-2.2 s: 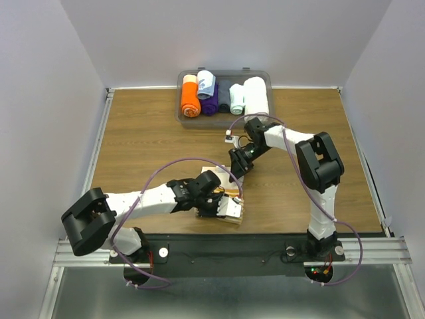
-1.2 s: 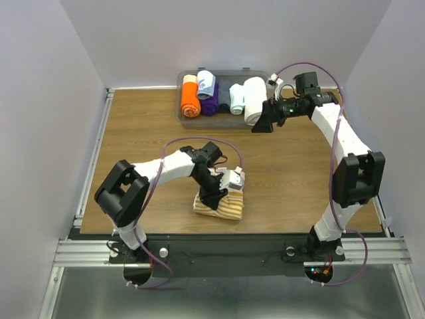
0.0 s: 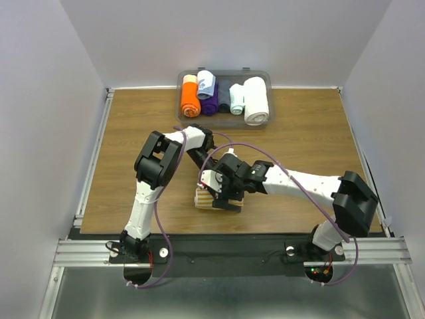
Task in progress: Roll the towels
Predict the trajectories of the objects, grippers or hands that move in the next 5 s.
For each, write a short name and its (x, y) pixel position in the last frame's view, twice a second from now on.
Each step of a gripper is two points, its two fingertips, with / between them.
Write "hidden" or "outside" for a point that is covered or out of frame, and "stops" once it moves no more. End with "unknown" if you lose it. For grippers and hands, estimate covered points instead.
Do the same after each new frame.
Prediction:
yellow striped towel: (220, 192) (218, 192) (212, 197) (208, 203) (206, 206) (206, 206) (207, 204) (207, 200) (208, 194) (208, 191) (206, 190)
robot's left gripper: (217, 197)/(218, 198) (216, 191)/(216, 192) (183, 152)/(185, 157) (166, 145)/(174, 160) (186, 189)/(183, 213) (204, 201)/(200, 224) (205, 206)/(205, 210) (207, 200)/(206, 203) (208, 193)/(208, 195) (207, 189)/(207, 191) (206, 189)/(206, 190)
robot's right gripper: (228, 207)/(229, 184) (227, 197)/(227, 195) (223, 203)/(223, 201) (220, 206)/(220, 204) (215, 211)/(215, 210) (215, 210)/(215, 210) (217, 208)/(218, 206) (241, 167)/(248, 152) (244, 177)/(250, 155) (220, 195)/(221, 171) (213, 201)/(214, 178)

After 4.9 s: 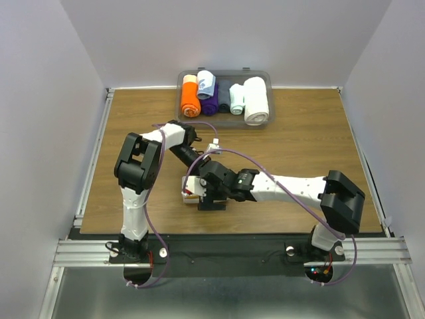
yellow striped towel: (207, 190) (206, 190) (204, 188) (202, 187) (205, 183) (214, 147) (224, 113) (234, 94) (230, 103) (227, 110) (226, 112)
robot's left gripper: (207, 189)/(207, 190) (206, 188)/(206, 189) (204, 187)/(204, 188) (191, 172)/(191, 177) (159, 126)/(166, 137) (156, 121)/(169, 133) (157, 120)/(171, 132) (158, 126)/(172, 138) (158, 130)/(172, 142) (158, 134)/(172, 145) (158, 138)/(173, 148)
robot's right gripper: (213, 200)/(213, 177) (212, 202)/(213, 181) (211, 196)/(212, 183) (209, 194)/(210, 181) (210, 193)/(211, 181) (218, 159)/(224, 153) (231, 97)/(240, 96) (238, 98)/(246, 93) (236, 106)/(239, 97) (232, 118)/(233, 108) (232, 119)/(232, 109)

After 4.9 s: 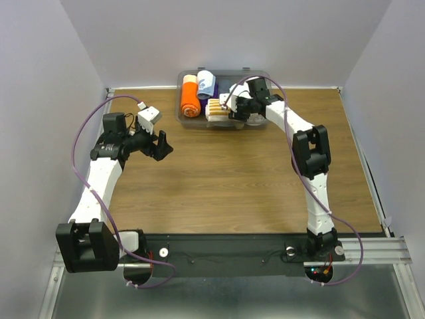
yellow striped towel: (226, 112) (225, 114) (224, 115) (224, 117) (223, 118) stops
large white rolled towel: (256, 100) (256, 102) (257, 105) (258, 108) stops
robot's left gripper: (158, 138)/(173, 148) (159, 140)/(173, 151) (159, 140)/(173, 151) (159, 140)/(173, 151) (160, 141)/(174, 151) (160, 141)/(174, 151) (160, 141)/(174, 151) (160, 141)/(174, 151) (157, 136)/(173, 147) (148, 122)/(167, 131) (161, 154)/(179, 165)
robot's right gripper: (232, 119)/(232, 109) (232, 121)/(231, 111) (231, 123)/(231, 105) (230, 126)/(230, 107) (228, 128)/(230, 109) (224, 125)/(227, 109) (224, 114)/(229, 104) (228, 123)/(233, 118) (228, 113)/(238, 103) (258, 108)/(278, 101) (273, 161)/(292, 160)

